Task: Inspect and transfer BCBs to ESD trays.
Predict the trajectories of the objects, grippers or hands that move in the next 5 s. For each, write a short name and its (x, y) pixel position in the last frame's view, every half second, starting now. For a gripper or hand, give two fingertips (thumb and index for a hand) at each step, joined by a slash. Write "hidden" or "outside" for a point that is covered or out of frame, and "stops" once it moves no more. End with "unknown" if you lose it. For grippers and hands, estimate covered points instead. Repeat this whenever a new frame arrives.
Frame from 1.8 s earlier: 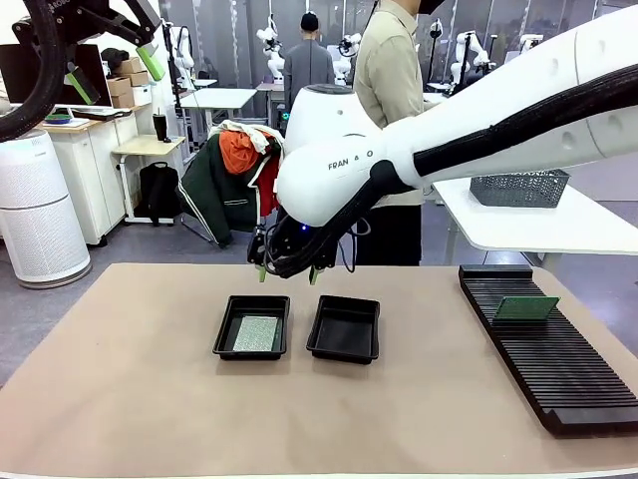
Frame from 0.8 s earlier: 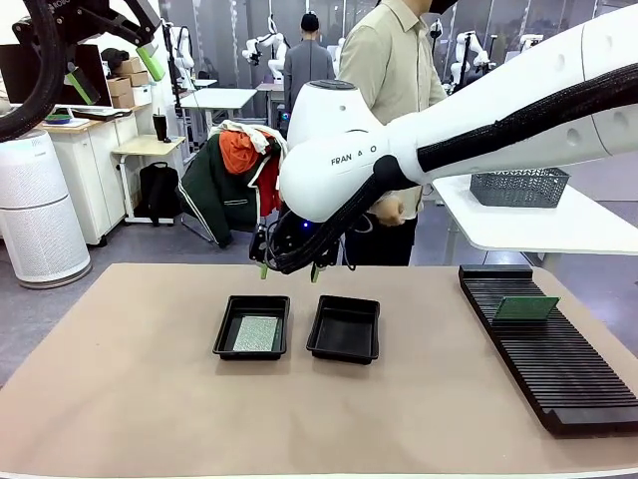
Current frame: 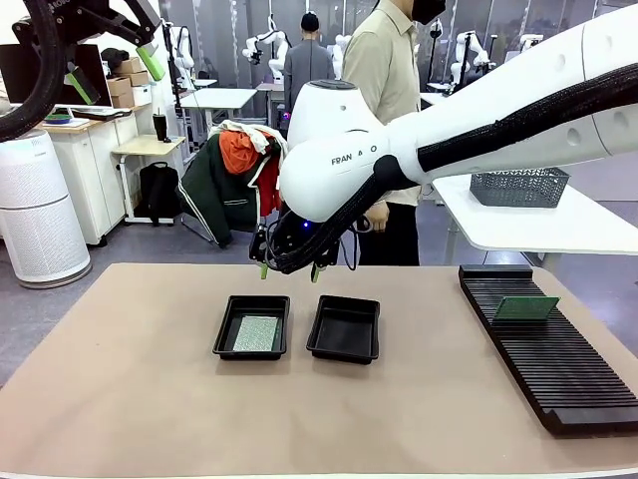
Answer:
hand on the left: outside outside outside outside outside (14, 304)/(5, 315) outside outside outside (12, 327)/(17, 333) (12, 326)/(17, 333)
robot's left gripper: (159, 78)/(99, 100) (159, 78)/(99, 100) (177, 124)/(121, 143) (207, 191)/(156, 204) (226, 234)/(179, 243) (227, 269)/(184, 272) (235, 293)/(195, 294) (240, 314)/(201, 312) (241, 318)/(202, 315) stops
robot's right gripper: (311, 278)/(265, 274) (311, 278)/(265, 273) (322, 264)/(277, 252) (339, 254)/(296, 230) (366, 253)/(325, 224) stops

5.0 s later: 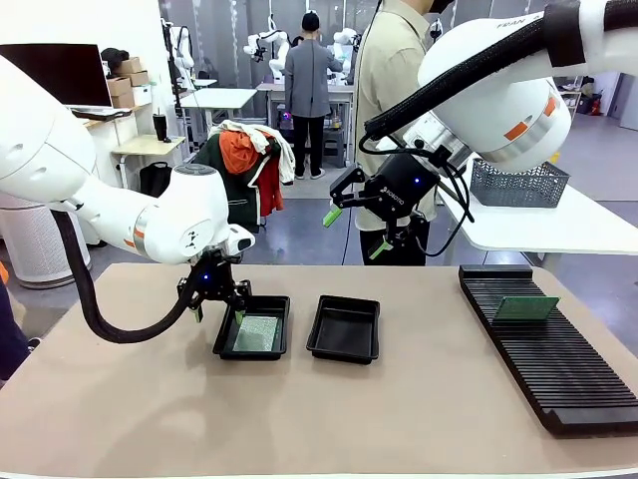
black plastic tray: (253, 327) (253, 327) (253, 327) (253, 327) (252, 327) (251, 327) (251, 327) (251, 327) (233, 322) (215, 316) (175, 319)
silvery green circuit board: (256, 334) (256, 334) (256, 334) (256, 334) (255, 334) (254, 334) (254, 334) (254, 334) (237, 329) (219, 323) (180, 326)
hand on the left: (12, 326)/(17, 333) (9, 332)/(12, 341) (7, 336)/(4, 346) stops
robot's left gripper: (238, 321)/(204, 319) (236, 325)/(207, 325) (234, 326)/(213, 327) (231, 326)/(217, 326) (228, 326)/(222, 326) (226, 326)/(226, 326) (227, 325)/(226, 325) (227, 325)/(225, 325) (219, 321)/(217, 321) (199, 313)/(198, 313) (157, 314)/(155, 314)

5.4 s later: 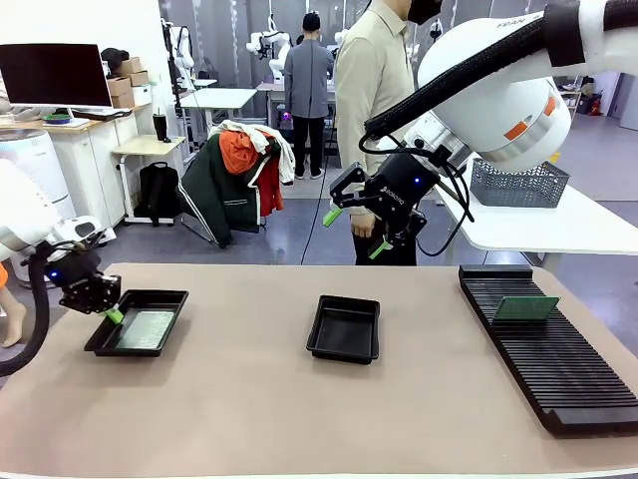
black plastic tray: (139, 322) (132, 327) (129, 333) stops
silvery green circuit board: (146, 330) (140, 335) (136, 340) stops
hand on the right: (371, 235)/(363, 237) (391, 232)/(383, 236) (409, 231)/(401, 236) (424, 239)/(415, 244) (435, 239)/(426, 243) (437, 231)/(428, 235) (428, 222)/(420, 226) (418, 219)/(410, 224) (414, 220)/(406, 225) stops
robot's left gripper: (121, 321)/(120, 321) (109, 325)/(108, 326) (109, 332)/(108, 333) (110, 333)/(108, 333) (116, 329)/(100, 334) (113, 311)/(86, 317) (108, 291)/(75, 291) (105, 282)/(70, 281) stops

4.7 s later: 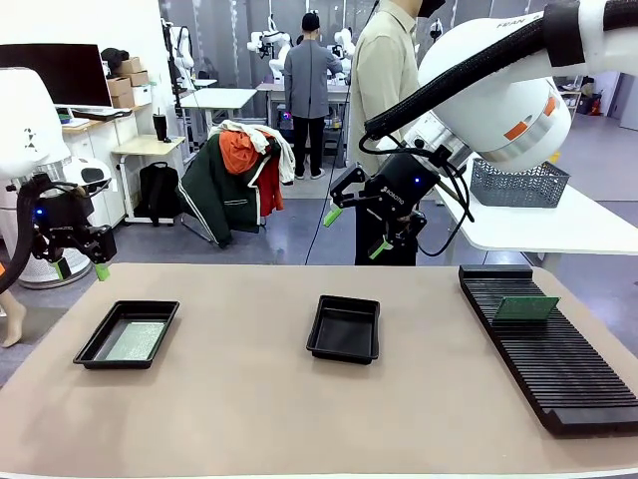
hand on the right: (412, 220)/(404, 225) (411, 220)/(403, 225) (411, 221)/(402, 225) (414, 226)/(405, 230) (418, 233)/(409, 237) (423, 241)/(413, 245) (429, 243)/(419, 247) (434, 246)/(424, 250) (430, 243)/(420, 246) (433, 233)/(424, 237) (426, 229)/(416, 235)
robot's right gripper: (368, 254)/(327, 224) (368, 254)/(327, 224) (388, 247)/(346, 221) (505, 221)/(478, 220) (612, 172)/(620, 191) outside outside outside outside (608, 197)/outside (580, 232)/(605, 264)

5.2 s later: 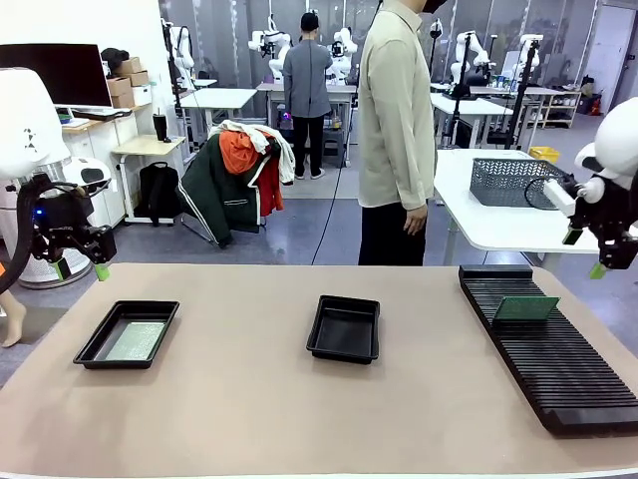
hand on the left: (7, 336)/(4, 346) (7, 336)/(4, 346) (7, 336)/(4, 346) (7, 336)/(4, 346) (7, 336)/(4, 346) (7, 336)/(4, 346) (7, 336)/(4, 346) (11, 293)/(8, 303) (16, 249)/(11, 259) (10, 304)/(7, 314) (7, 336)/(4, 346)
hand on the right: (423, 228)/(413, 235) (420, 221)/(408, 230) (422, 219)/(413, 228) (424, 219)/(416, 226) (422, 219)/(414, 224) (420, 218)/(411, 222) (419, 221)/(410, 225) (418, 223)/(410, 227) (419, 228)/(410, 232) (419, 236)/(409, 240) (421, 242)/(411, 246)
robot's right gripper: (570, 244)/(593, 275) (547, 268)/(569, 298) (532, 279)/(550, 309) (525, 285)/(541, 314) (525, 289)/(540, 318) (524, 292)/(538, 318) (524, 292)/(537, 316) (528, 296)/(540, 315) (529, 299)/(538, 314) (530, 302)/(537, 313) (530, 306)/(534, 312)

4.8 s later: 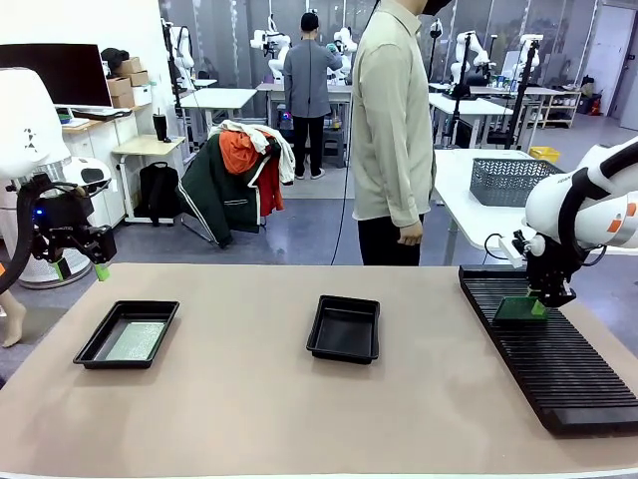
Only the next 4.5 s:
green circuit board: (526, 308) (526, 308) (525, 307) (525, 305) (563, 244) (600, 195) (615, 174) (608, 174) (591, 177) (548, 193)
robot's right gripper: (530, 304)/(535, 312) (531, 306)/(534, 311) (531, 307)/(532, 307) (532, 304)/(532, 305) (566, 244)/(567, 245) (614, 184)/(615, 185) (625, 170)/(626, 171) (624, 171)/(625, 172) (604, 175)/(604, 175) (559, 180)/(559, 179)

